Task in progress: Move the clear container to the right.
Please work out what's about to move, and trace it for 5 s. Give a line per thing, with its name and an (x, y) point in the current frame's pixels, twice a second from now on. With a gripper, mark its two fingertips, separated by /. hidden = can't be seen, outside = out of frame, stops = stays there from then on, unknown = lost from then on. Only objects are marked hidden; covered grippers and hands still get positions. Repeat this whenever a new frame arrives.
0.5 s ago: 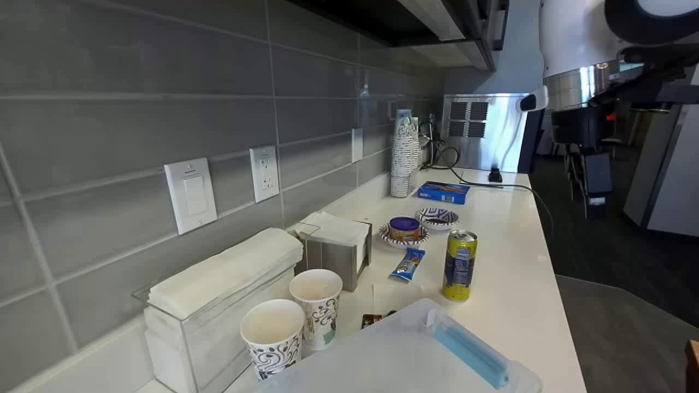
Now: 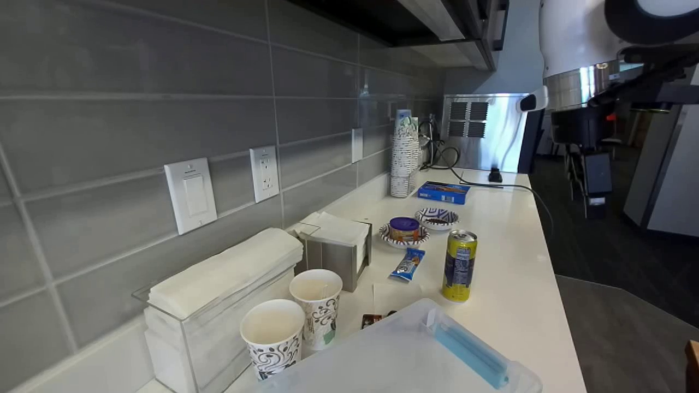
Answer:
clear plastic container with blue latches: (402, 380) (402, 380) (402, 380) (402, 380) (406, 382) (417, 386) (422, 386) (428, 385) (425, 389) (424, 391) (429, 385)
gripper: (580, 201)/(595, 219) (537, 222)/(564, 244) (462, 267)/(504, 307) (390, 292)/(439, 340) (372, 333)/(410, 365) (396, 330)/(402, 335) (404, 330)/(409, 334) (416, 323)/(420, 327) (441, 342)/(444, 346) (450, 357)/(453, 362) (453, 331)/(457, 336)

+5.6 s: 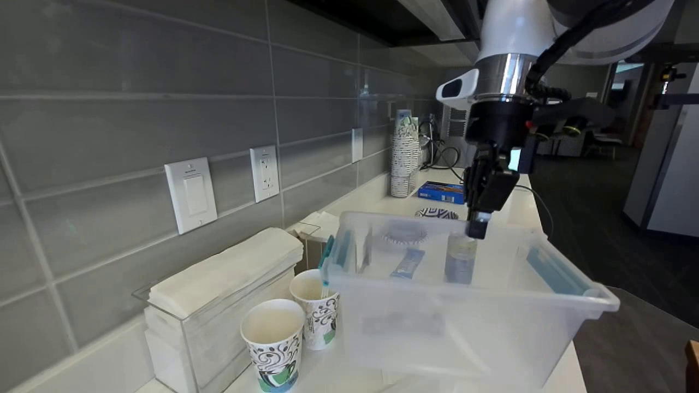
clear plastic container with blue latches: (454, 308) (469, 259) (483, 210) (491, 183) (490, 176) (496, 185) (505, 215) (505, 233) (490, 239) (485, 243) (485, 243)
gripper: (472, 238)/(475, 240) (495, 188)/(496, 189) (518, 161)/(518, 161) (533, 157)/(532, 157) (525, 150)/(524, 149) (535, 163)/(533, 163) (540, 193)/(538, 193) (539, 213)/(537, 213) (525, 221)/(523, 221) (516, 223)/(513, 223) (514, 174)/(500, 177)

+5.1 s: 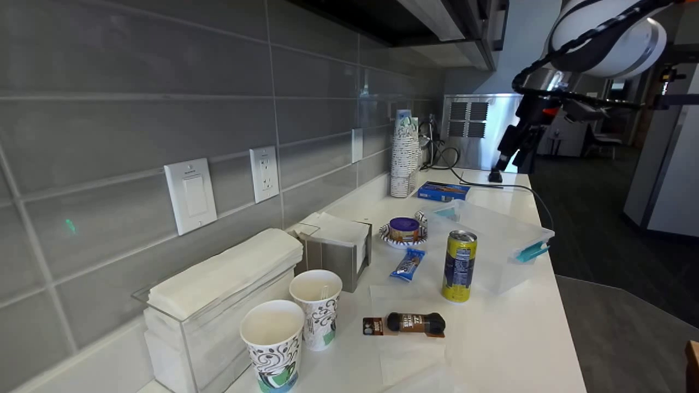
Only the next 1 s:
gripper: (516, 166)/(501, 170) (527, 141)/(517, 150) unknown

